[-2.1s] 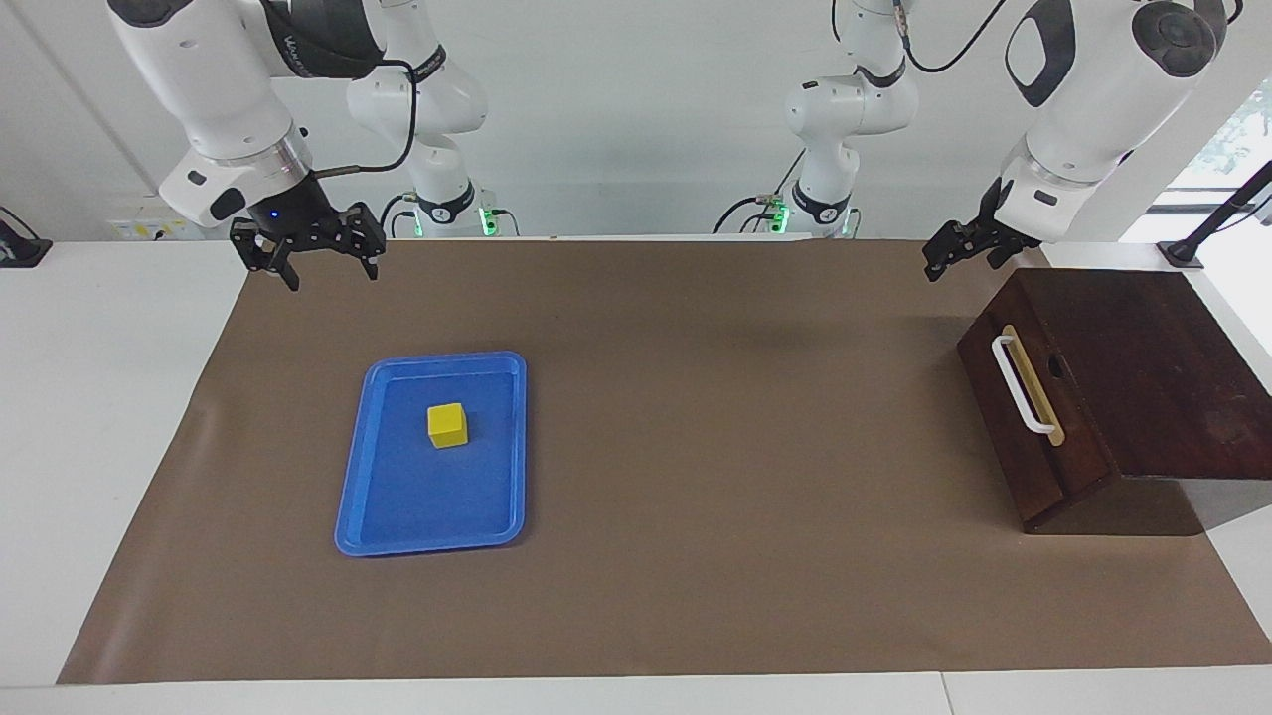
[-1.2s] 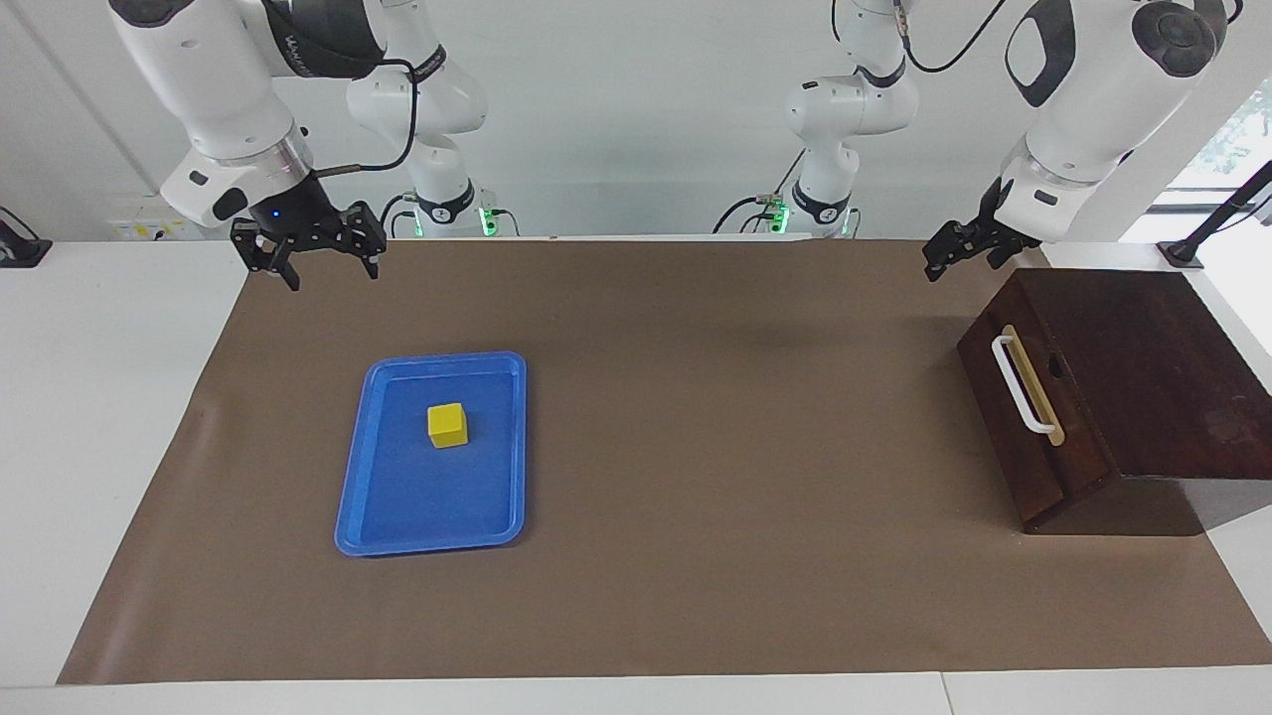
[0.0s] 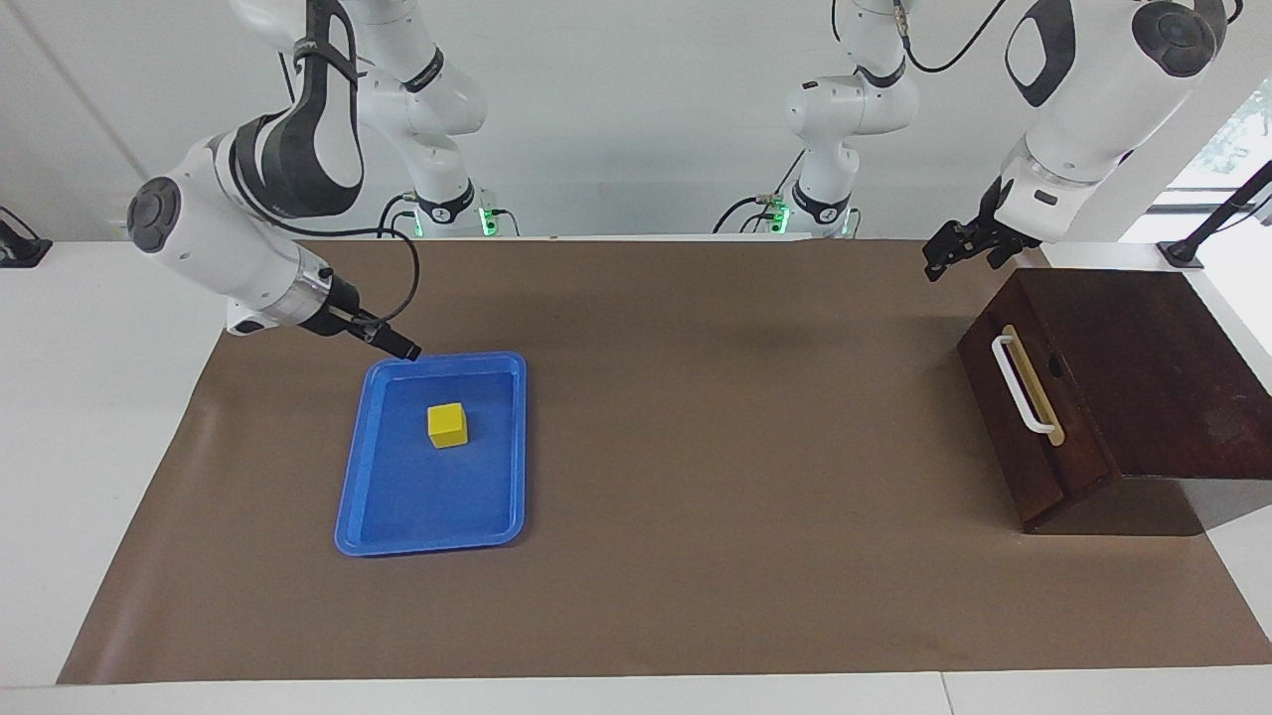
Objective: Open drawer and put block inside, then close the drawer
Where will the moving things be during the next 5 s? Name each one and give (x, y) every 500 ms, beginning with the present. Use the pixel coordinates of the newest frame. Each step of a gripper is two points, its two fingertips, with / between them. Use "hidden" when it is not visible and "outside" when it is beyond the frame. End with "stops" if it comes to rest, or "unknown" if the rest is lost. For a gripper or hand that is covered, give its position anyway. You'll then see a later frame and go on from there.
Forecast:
yellow block: (447, 425) (447, 425) (447, 425) (447, 425) (447, 425) (447, 422) (449, 418) (475, 409) (562, 382) (643, 367) (684, 366)
wooden drawer with white handle: (1061, 393) (1061, 393) (1061, 393) (1061, 393) (1061, 393) (1061, 393) (1061, 393) (1054, 393) (1023, 390) (1000, 387) (1000, 387)
robot's left gripper: (935, 275)/(992, 263) (935, 275)/(992, 263) (935, 275)/(992, 263) (935, 275)/(992, 263) (951, 294)/(1009, 281) (962, 364)/(1026, 351) (966, 408)/(1031, 399) (960, 411)/(1024, 403) (875, 411)/(937, 403) (862, 394)/(923, 384) (839, 363)/(876, 328)
robot's right gripper: (378, 331)/(416, 356) (418, 362)/(435, 402) (428, 381)/(440, 426) (430, 392)/(439, 438) (433, 401)/(443, 445) (436, 403)/(445, 444) (443, 412)/(449, 437) (460, 403)/(469, 429) (556, 365)/(569, 393) (638, 359)/(647, 389) (675, 357)/(682, 388)

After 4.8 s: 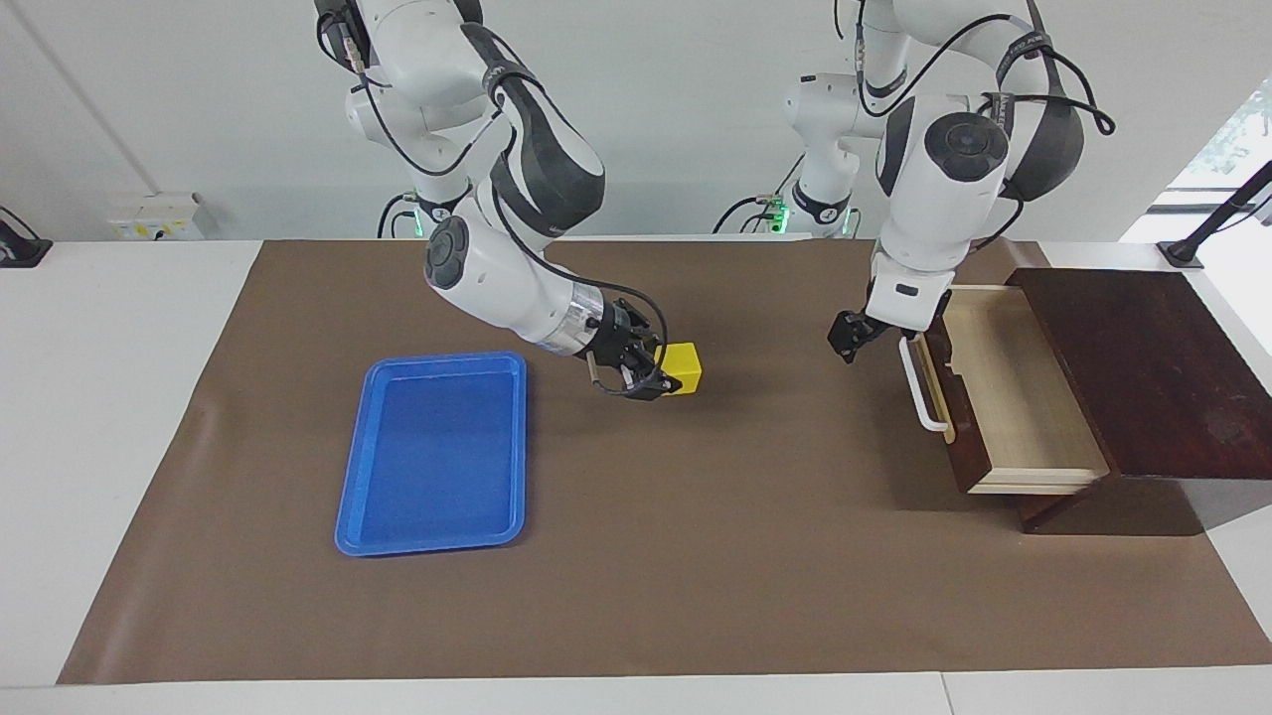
yellow block: (678, 367) (695, 363) (713, 360) (711, 360) (746, 357) (890, 347) (974, 353) (993, 375) (994, 386) (1012, 385) (1031, 383)
wooden drawer with white handle: (1000, 387) (1000, 387) (1000, 387) (1000, 387) (1000, 387) (1000, 387) (1000, 387) (1000, 387) (1000, 387) (1014, 388) (1041, 390)
robot's left gripper: (850, 358)/(904, 335) (818, 382)/(820, 333) (740, 385)/(726, 335) (734, 383)/(719, 341) (732, 381)/(722, 352) (874, 376)/(859, 345) (1025, 367)/(1012, 338) (1014, 388)/(1002, 358) (929, 395)/(914, 344) (947, 406)/(932, 357) (1046, 396)/(1032, 347)
robot's right gripper: (667, 356)/(675, 387) (684, 352)/(691, 383) (707, 347)/(714, 377) (704, 349)/(710, 379) (703, 347)/(710, 378) (694, 337)/(704, 390) (625, 341)/(640, 392) (483, 330)/(527, 356) (355, 321)/(422, 318) (285, 280)/(359, 271) (293, 272)/(365, 264)

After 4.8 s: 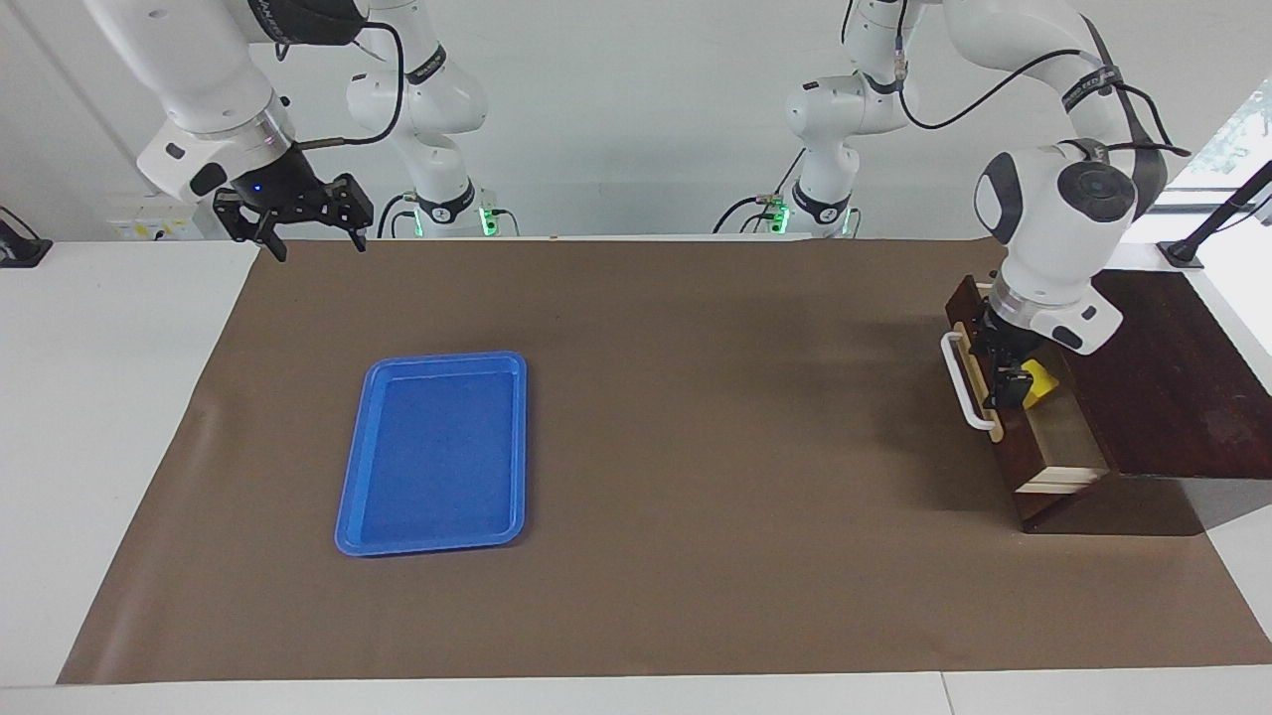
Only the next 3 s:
wooden drawer with white handle: (1031, 389) (1050, 392) (1061, 393) stops
robot's left gripper: (997, 404)/(982, 354) (1038, 395)/(1029, 346) (950, 335)/(989, 300) (926, 310)/(984, 295) (918, 296)/(979, 286) (916, 273)/(979, 264) (954, 265)/(1019, 261)
robot's right gripper: (285, 255)/(359, 246) (287, 281)/(357, 274) (275, 269)/(347, 264) stops

